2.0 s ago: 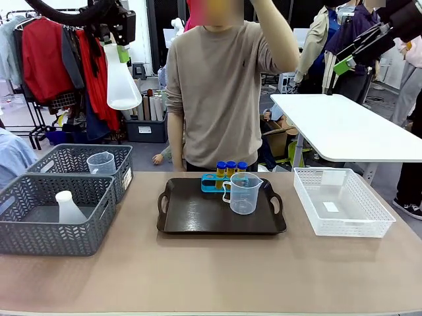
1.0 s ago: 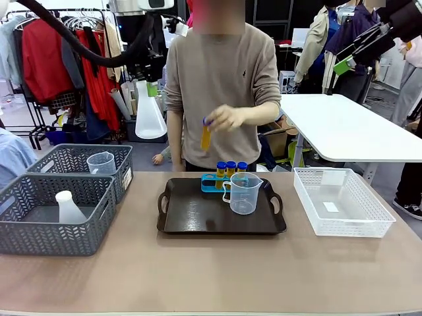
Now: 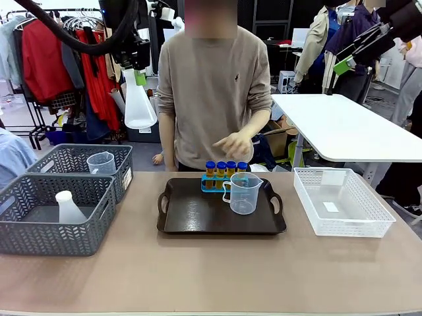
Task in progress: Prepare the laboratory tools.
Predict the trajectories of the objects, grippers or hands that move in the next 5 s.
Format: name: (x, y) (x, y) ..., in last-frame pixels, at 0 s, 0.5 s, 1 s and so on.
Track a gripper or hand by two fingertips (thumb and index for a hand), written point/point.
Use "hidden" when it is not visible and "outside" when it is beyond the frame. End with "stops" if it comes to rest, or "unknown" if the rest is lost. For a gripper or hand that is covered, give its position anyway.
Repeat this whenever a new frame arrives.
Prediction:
white translucent conical flask: (138, 101) (139, 103) (140, 104) (163, 140) (182, 147) (187, 157) (191, 166) (196, 176) (197, 188) (198, 194) (198, 196)
left gripper: (140, 85)/(128, 84) (142, 86)/(129, 85) (142, 87)/(130, 86) (168, 124)/(157, 122) (185, 134)/(174, 132) (190, 144)/(179, 142) (195, 154)/(185, 153) (200, 164)/(190, 163) (202, 177)/(192, 175) (202, 183)/(192, 181) (203, 185)/(193, 183)
hand on the right: (224, 149)/(213, 145) (257, 151)/(266, 155) (259, 165)/(267, 169) outside outside outside outside outside outside outside outside

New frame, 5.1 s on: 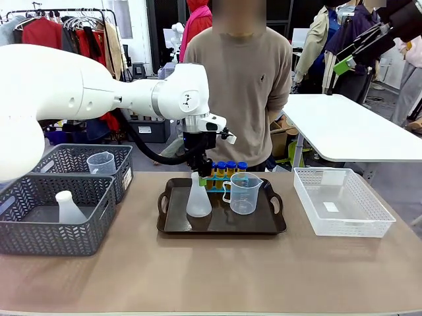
left gripper: (203, 186)/(193, 184) (205, 185)/(194, 182) (207, 183)/(194, 179) (207, 180)/(193, 176) (207, 180)/(193, 176) (207, 180)/(193, 176) (211, 152)/(199, 151) (211, 124)/(200, 125) (190, 97)/(182, 97) (173, 77)/(166, 78) (161, 70)/(155, 71)

